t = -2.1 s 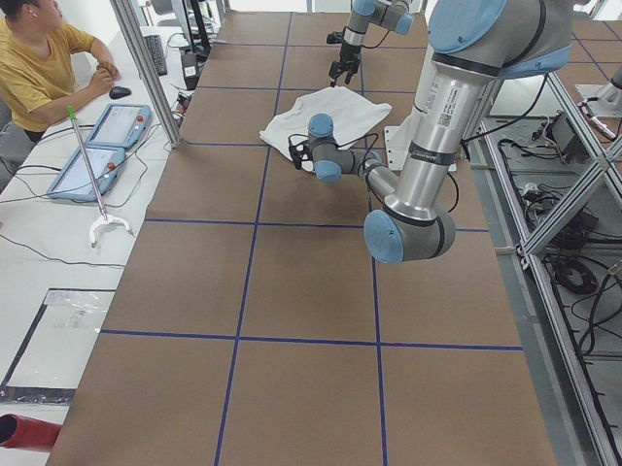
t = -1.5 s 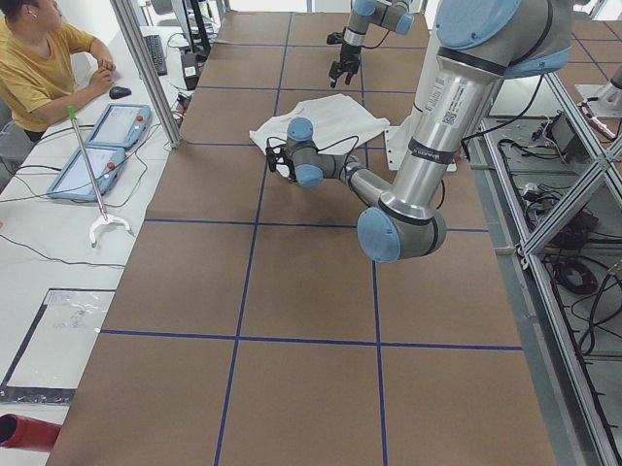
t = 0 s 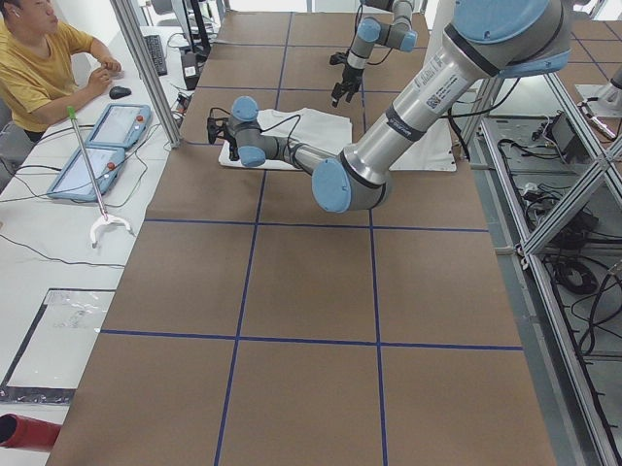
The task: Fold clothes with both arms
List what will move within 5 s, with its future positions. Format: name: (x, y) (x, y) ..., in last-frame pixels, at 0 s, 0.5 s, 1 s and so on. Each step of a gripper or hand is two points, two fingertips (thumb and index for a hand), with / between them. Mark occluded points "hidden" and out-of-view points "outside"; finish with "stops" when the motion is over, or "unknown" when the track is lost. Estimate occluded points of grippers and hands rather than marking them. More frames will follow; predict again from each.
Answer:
robot's right gripper: (335, 106)/(347, 101) (341, 121)/(353, 115) (343, 125)/(354, 119) (346, 125)/(350, 123) (347, 123)/(347, 123) (343, 108)/(343, 108) (350, 113)/(351, 113) (346, 114)/(349, 111) (341, 115)/(348, 112) (337, 120)/(345, 117) (338, 120)/(347, 116)

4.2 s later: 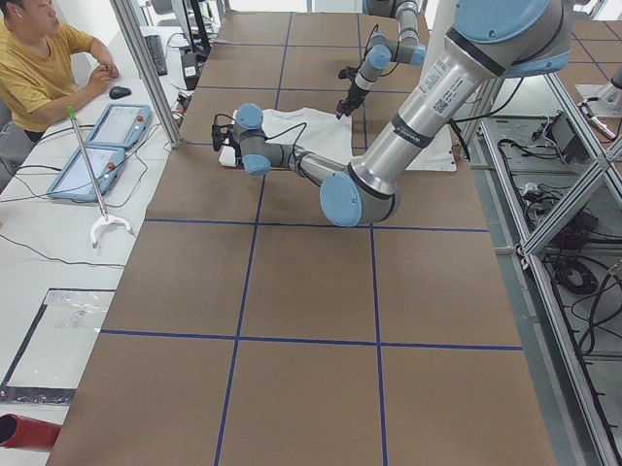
hand on the left: (102, 66)/(110, 71) (103, 65)/(110, 70) (103, 65)/(111, 68) (104, 64)/(112, 67) (103, 65)/(111, 69) (104, 67)/(111, 71) (105, 69)/(112, 74) (106, 70)/(115, 74) (108, 70)/(118, 73) (108, 73)/(120, 79) (105, 73)/(116, 79)
robot's left gripper: (238, 163)/(237, 147) (238, 163)/(237, 147) (238, 164)/(237, 148) (238, 164)/(237, 147) (238, 165)/(237, 149) (239, 165)/(237, 149) (261, 160)/(258, 143) (312, 156)/(307, 140) (347, 164)/(340, 150) (354, 169)/(348, 157) (350, 161)/(350, 161)

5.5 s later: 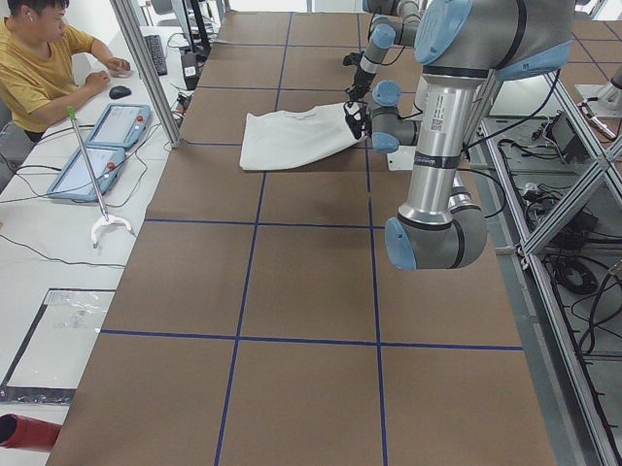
robot's left gripper: (366, 133)/(366, 132) (363, 106)/(362, 106) (313, 123)/(312, 123) (276, 150)/(276, 149) (247, 175)/(245, 156) (235, 193)/(238, 170) (204, 234)/(218, 211) (173, 282)/(198, 259) (185, 285)/(208, 258) (196, 274)/(217, 246) (201, 275)/(222, 247)
robot's right gripper: (350, 107)/(351, 106) (347, 87)/(348, 87) (306, 93)/(307, 93) (273, 112)/(276, 111) (245, 101)/(255, 94) (247, 73)/(256, 65) (254, 32)/(260, 25) (271, 8)/outside (278, 6)/outside (283, 12)/(285, 5) (283, 18)/(285, 11)

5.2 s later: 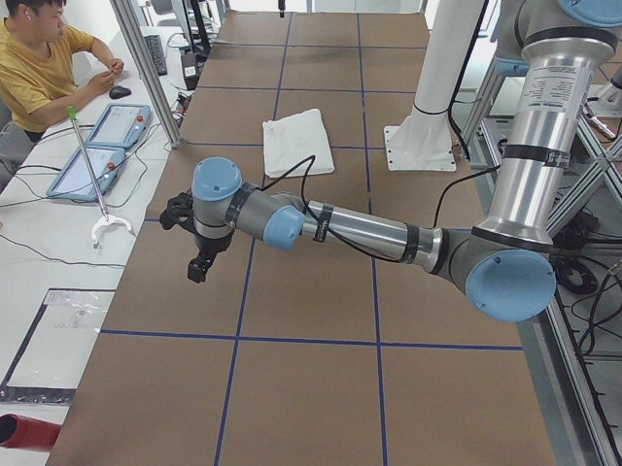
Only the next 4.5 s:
robot's left gripper: (201, 278)/(221, 250) (204, 282)/(224, 254) (210, 307)/(227, 276) (218, 317)/(233, 284) (225, 316)/(240, 283) (222, 311)/(237, 279) (221, 311)/(236, 278) stops

